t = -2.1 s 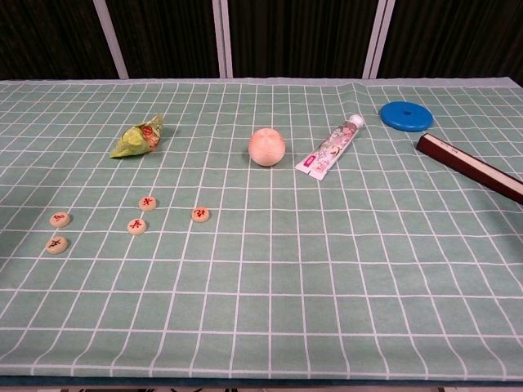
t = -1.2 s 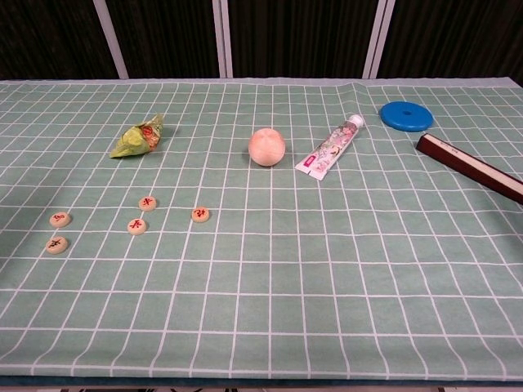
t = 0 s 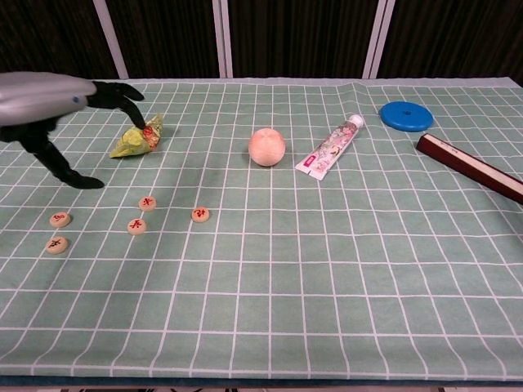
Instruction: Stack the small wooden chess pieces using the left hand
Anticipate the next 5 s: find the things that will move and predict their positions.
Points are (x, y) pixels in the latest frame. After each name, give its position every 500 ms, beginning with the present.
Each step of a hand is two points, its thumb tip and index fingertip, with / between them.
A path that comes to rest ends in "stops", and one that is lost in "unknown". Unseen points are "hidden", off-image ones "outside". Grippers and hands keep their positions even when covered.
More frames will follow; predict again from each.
wooden chess piece with red character: (200, 215) (200, 215) (200, 215) (200, 215) (197, 215) (185, 209) (144, 200) (138, 214) (136, 219) stops
left robot hand: (101, 185)/(142, 127) (175, 209)/(201, 172) (186, 224)/(208, 195) (192, 227)/(207, 207) (194, 226)/(204, 210) (181, 217)/(192, 202) (140, 209)/(153, 193) (133, 224)/(147, 208) (131, 229)/(145, 213) stops

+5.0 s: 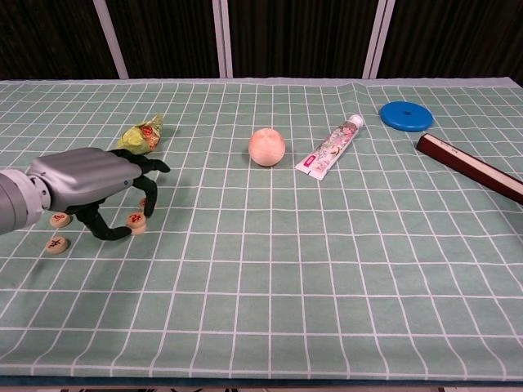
wooden chess piece with red character: (147, 203) (147, 203) (147, 203) (147, 203) (147, 203) (147, 203) (148, 203) (149, 201) (144, 196) (122, 201) (125, 212)
left robot hand: (129, 231)/(147, 214) (127, 229)/(145, 213) (126, 218)/(152, 192) (129, 203)/(152, 176) (139, 207)/(156, 186) (139, 208)/(153, 191) (140, 210)/(153, 195) (143, 208)/(155, 194) (138, 202)/(150, 189) (114, 209)/(130, 194) (117, 219)/(133, 204)

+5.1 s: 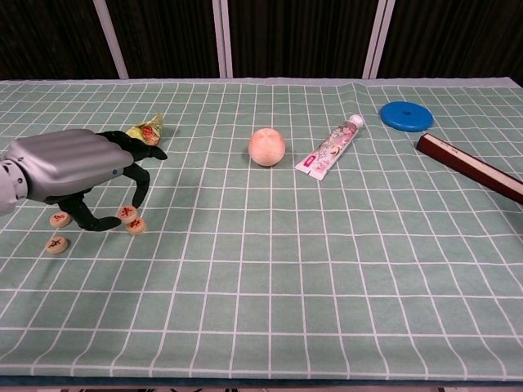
left robot hand: (119, 220)/(135, 206) (123, 224)/(139, 210) (123, 225)/(138, 211) (122, 225)/(139, 211) (123, 224)/(142, 209) (99, 219)/(124, 196) (54, 232)/(82, 206) (39, 249)/(63, 226) (43, 255)/(62, 235) stops

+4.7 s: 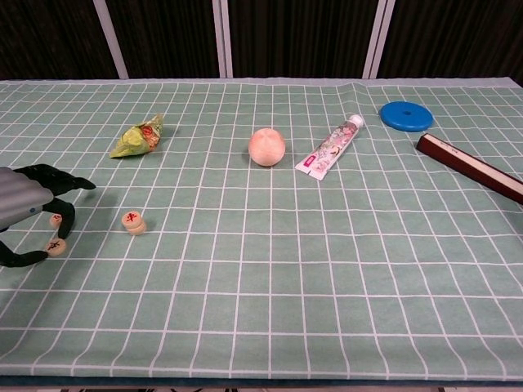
wooden chess piece with black character: (56, 247) (56, 247) (82, 218) (110, 205) (124, 209) (129, 213) stops
left robot hand: (46, 255)/(62, 238) (47, 254)/(64, 238) (73, 225)/(89, 208) (101, 213)/(116, 196) (115, 216)/(130, 200) (120, 221)/(135, 204) (120, 221)/(138, 204) (89, 214)/(110, 190) (63, 218)/(83, 197) (54, 226)/(74, 203) (51, 231)/(69, 207)

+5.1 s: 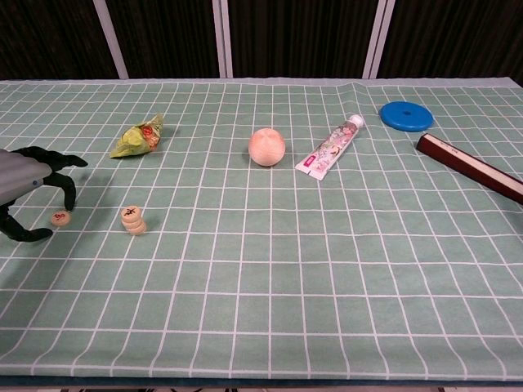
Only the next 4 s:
wooden chess piece with red character: (60, 219) (57, 221) (55, 224) (72, 214) (108, 203) (127, 204) (130, 207) stops
left robot hand: (51, 232)/(69, 208) (52, 233)/(67, 214) (51, 234)/(65, 216) (68, 225)/(81, 207) (103, 214)/(117, 197) (122, 214)/(137, 197) (125, 217)/(140, 199) (112, 204)/(136, 175) outside

